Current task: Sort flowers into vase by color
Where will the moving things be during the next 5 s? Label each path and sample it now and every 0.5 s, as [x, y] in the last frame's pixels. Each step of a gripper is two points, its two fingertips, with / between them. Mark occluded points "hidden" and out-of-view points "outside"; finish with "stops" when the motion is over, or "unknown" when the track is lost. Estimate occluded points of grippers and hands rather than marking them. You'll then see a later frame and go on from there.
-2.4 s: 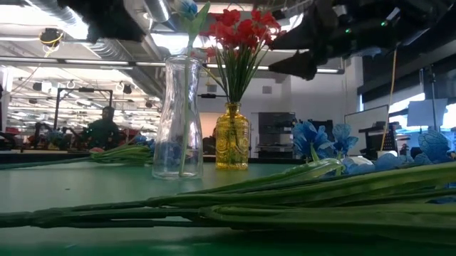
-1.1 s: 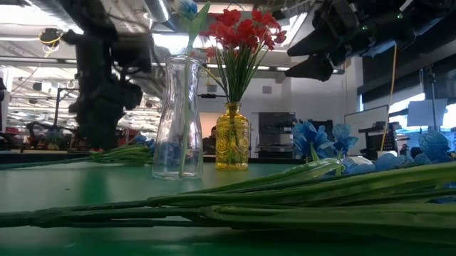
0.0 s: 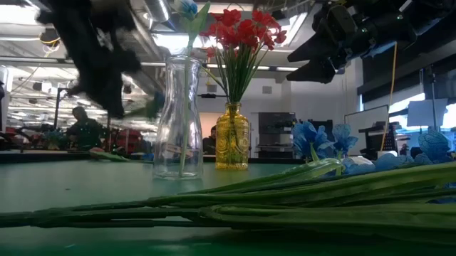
blue flower bunch with thin leaves: [141, 110] hidden hidden hidden [190, 7] [188, 23] [185, 43] [202, 44] stops
robot's left gripper: [121, 121]/[121, 121] outside outside outside outside outside outside outside outside [124, 5]/outside [125, 11]/outside
robot's right gripper: [287, 59]/[287, 78] [286, 58]/[286, 77] [285, 56]/[286, 76] [284, 57]/[286, 75] [283, 54]/[285, 73] [283, 54]/[285, 73] [282, 54]/[285, 73] [286, 47]/[284, 70] [337, 48]/[322, 85] [434, 71]/[393, 108] outside

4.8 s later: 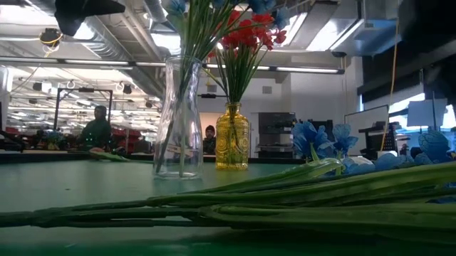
robot's left gripper: [125, 8]/outside [127, 20]/outside [127, 19]/outside outside outside outside outside outside outside outside outside
robot's right gripper: outside outside outside [362, 53]/[362, 53] outside outside outside outside outside outside outside

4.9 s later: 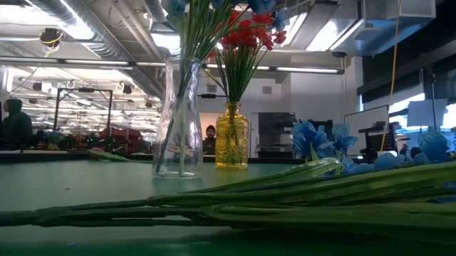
single-stem blue flower: hidden hidden hidden hidden [175, 28] [176, 35] [176, 42] [174, 53] [171, 65] stops
robot's left gripper: outside outside outside outside outside outside outside [185, 23]/[185, 14] [168, 13]/outside outside [71, 11]/outside

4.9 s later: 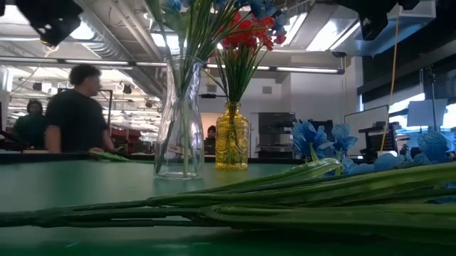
blue flower bunch with thin leaves: [321, 192] [321, 192] [321, 192] [321, 192] [321, 192] [321, 192] [321, 192] [321, 192] [322, 192] [326, 184] hidden
robot's left gripper: [79, 9]/outside [55, 2]/outside outside outside outside [151, 56]/[123, 1] [247, 120]/[245, 90] [201, 178]/[178, 166] [199, 204]/[183, 210] [203, 209]/[197, 217] [196, 101]/[196, 101]
robot's right gripper: outside outside outside outside outside outside/[325, 2] outside/[325, 3] outside/[325, 5] stops

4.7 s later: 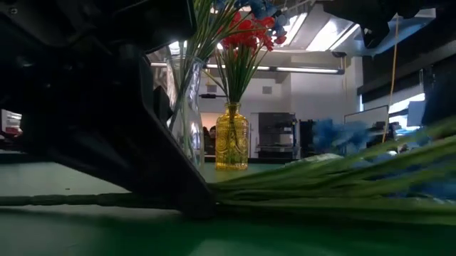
robot's left gripper: [200, 211]/[199, 212] outside outside outside outside outside outside outside outside outside outside
robot's right gripper: outside/[324, 8] outside/[325, 6] outside/[324, 6] outside outside outside outside outside outside outside outside

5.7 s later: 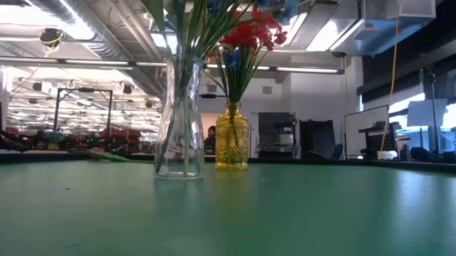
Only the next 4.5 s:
blue flower bunch with thin leaves: [181, 14] [182, 23] [183, 31] [184, 39] stops
robot's left gripper: outside outside outside outside outside outside [135, 62]/[143, 58] [117, 123]/[126, 119] [100, 147]/[111, 144] [105, 155]/[115, 152]

